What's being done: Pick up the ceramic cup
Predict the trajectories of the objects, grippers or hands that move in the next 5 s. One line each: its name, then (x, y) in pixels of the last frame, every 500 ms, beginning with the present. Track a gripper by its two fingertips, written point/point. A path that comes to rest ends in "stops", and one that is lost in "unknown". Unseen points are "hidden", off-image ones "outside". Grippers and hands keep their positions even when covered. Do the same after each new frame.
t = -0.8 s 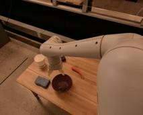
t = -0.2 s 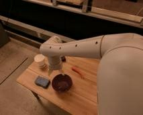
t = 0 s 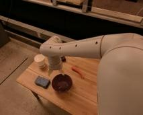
robot's right gripper: (50, 76)/(64, 74) (50, 76)/(64, 74) (50, 76)/(64, 74) (50, 76)/(64, 74) (52, 72)/(66, 71) (56, 66)/(69, 64) (51, 60)/(64, 57) (45, 57)/(56, 52) (42, 56)/(53, 51) (42, 57)/(53, 52) (40, 58)/(51, 53)

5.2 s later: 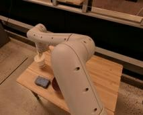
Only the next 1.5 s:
white ceramic cup: (40, 61) (41, 61) (44, 60) (47, 57)
robot's right gripper: (41, 59)/(51, 54) (45, 59)/(48, 58) (48, 58)/(48, 57) (49, 54)/(50, 54)

